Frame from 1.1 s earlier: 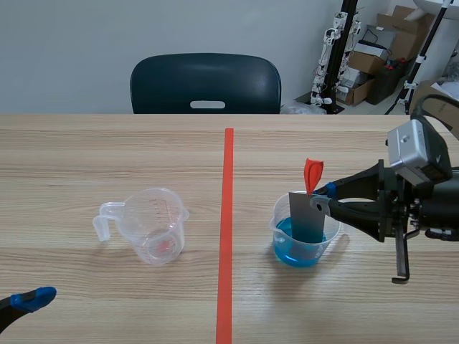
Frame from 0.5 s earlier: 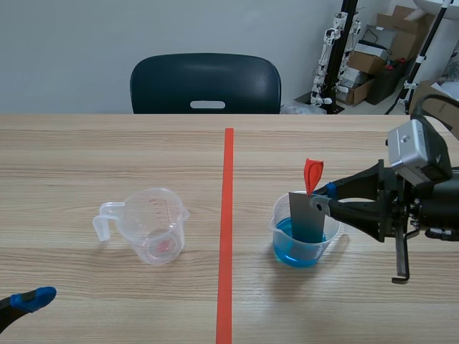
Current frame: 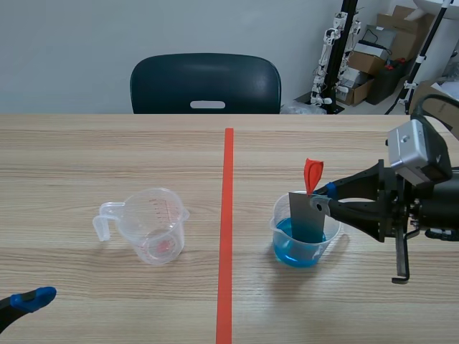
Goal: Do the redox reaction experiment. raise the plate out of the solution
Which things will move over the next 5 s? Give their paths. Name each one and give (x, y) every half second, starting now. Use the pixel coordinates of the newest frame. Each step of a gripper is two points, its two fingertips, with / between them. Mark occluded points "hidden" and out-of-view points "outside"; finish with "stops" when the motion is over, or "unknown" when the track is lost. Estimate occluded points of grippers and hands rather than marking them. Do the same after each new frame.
metal plate with red loop: (308, 218) (305, 214) (309, 178) (319, 146) (325, 132) (330, 123) (332, 120) (334, 118) stops
robot's left gripper: (41, 298)/outside (2, 298)/(16, 321) outside (27, 155)/(27, 155) (120, 142)/(120, 142) (199, 143)/(199, 143) (227, 160)/(227, 160) (245, 178)/(245, 178) (253, 169)/(253, 169) stops
robot's right gripper: (318, 198)/(318, 198) (317, 195)/(317, 194) (329, 151)/(329, 150) (348, 111)/(348, 110) (350, 84)/(350, 83) (361, 73)/(361, 72) (367, 66)/(367, 66) stops

